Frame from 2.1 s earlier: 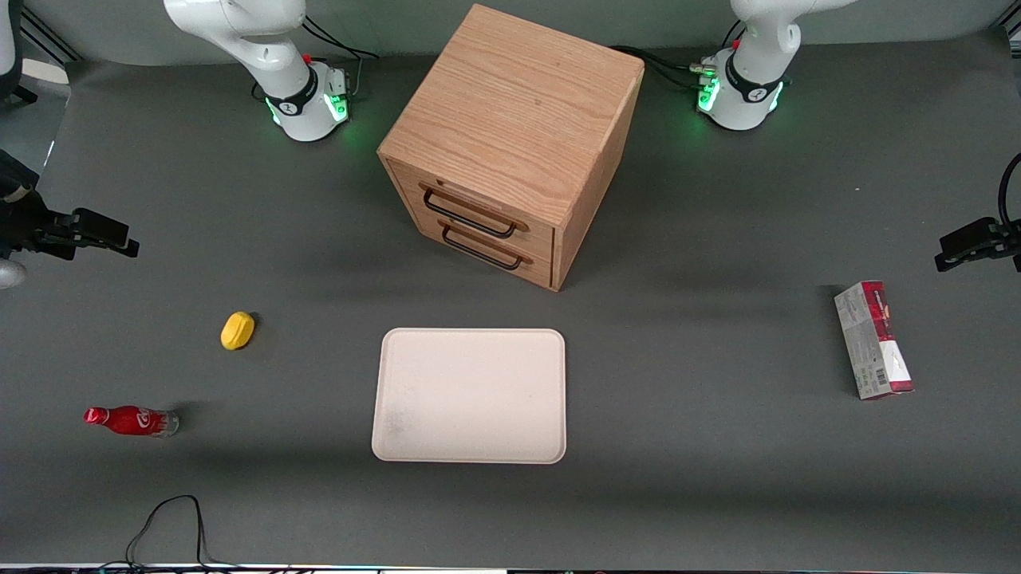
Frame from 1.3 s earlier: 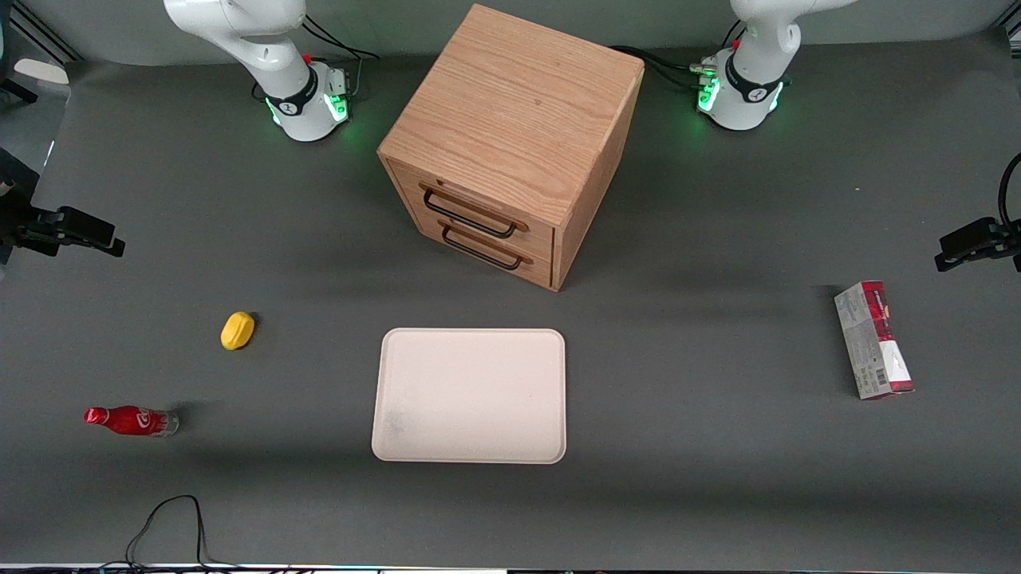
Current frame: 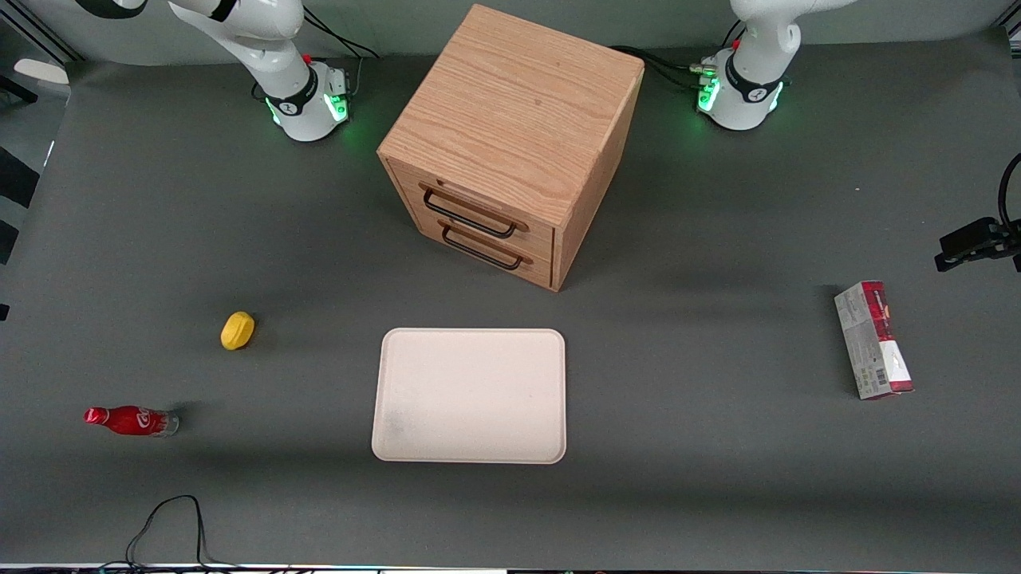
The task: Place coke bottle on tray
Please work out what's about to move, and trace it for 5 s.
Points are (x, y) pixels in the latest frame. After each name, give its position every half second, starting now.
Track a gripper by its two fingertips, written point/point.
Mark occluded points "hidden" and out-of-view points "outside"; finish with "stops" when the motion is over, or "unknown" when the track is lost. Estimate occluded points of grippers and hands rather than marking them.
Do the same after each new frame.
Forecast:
red coke bottle: (136, 421) (136, 421) (136, 421) (136, 421) (136, 421) (136, 421) (139, 421) (139, 421) (123, 402) (91, 346) (86, 277)
gripper: outside/(5, 314) outside/(28, 334) (39, 387)/(91, 388) (70, 418)/(119, 419) (85, 421)/(132, 421) (85, 421)/(129, 420) (102, 423)/(117, 422) (101, 423)/(117, 422) (85, 408)/(102, 408) (41, 347)/(59, 346) (32, 259)/(51, 258)

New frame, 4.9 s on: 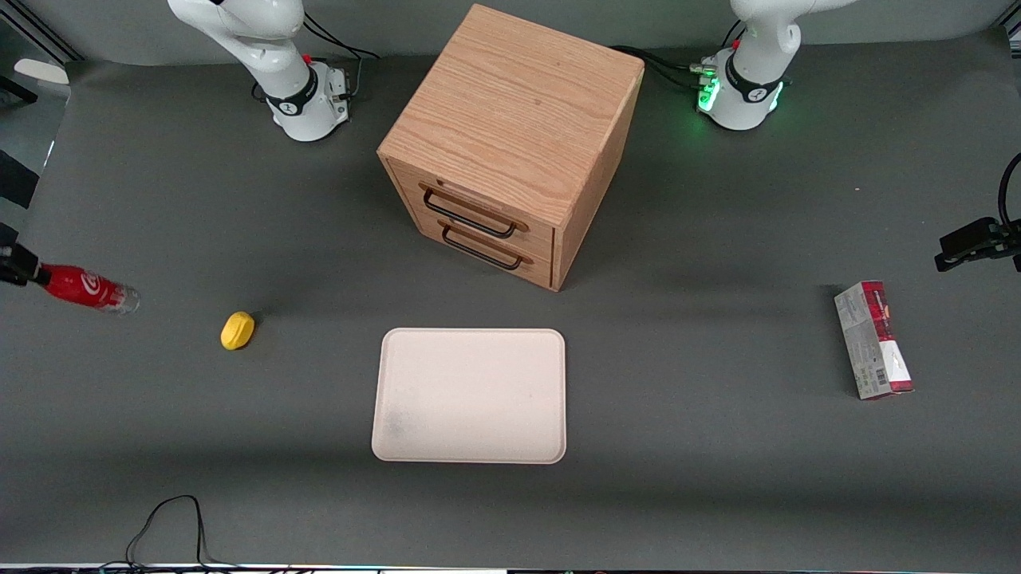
red coke bottle: (83, 287) (93, 252) (144, 294) (228, 363) (299, 390) (343, 407) (383, 413) stops
gripper: (30, 281)/(49, 280) (38, 235)/(58, 235) (93, 284)/(111, 285) (197, 365)/(214, 369) (269, 388)/(285, 394) (317, 404)/(332, 410) (356, 408)/(371, 414) (357, 411)/(371, 417) (367, 410)/(381, 417) (354, 407)/(390, 425) (350, 404)/(392, 426)

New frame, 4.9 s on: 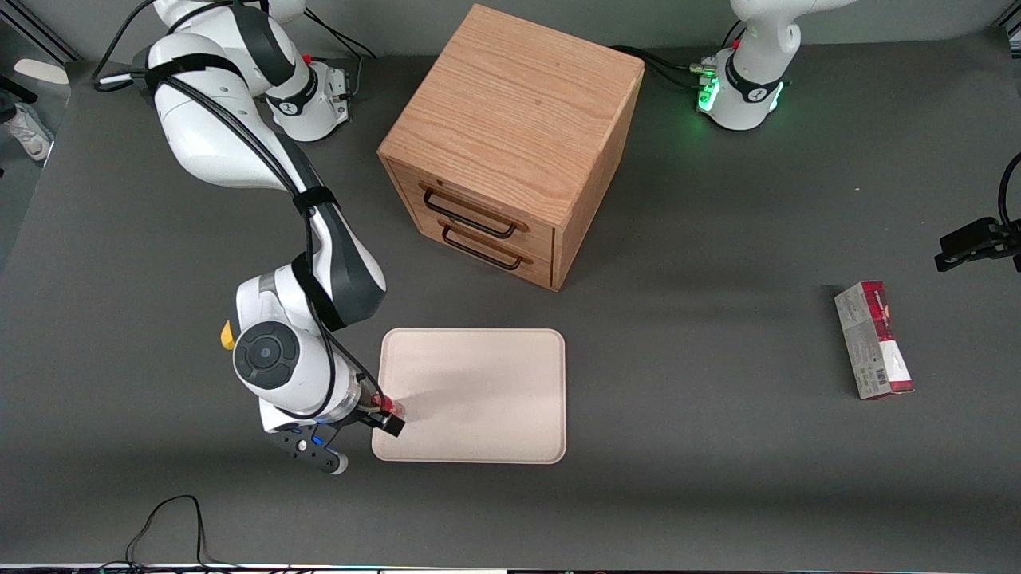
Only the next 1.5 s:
gripper: (350, 404)/(392, 426) (335, 400)/(379, 423) (232, 351)/(288, 364) (150, 277)/(211, 276)

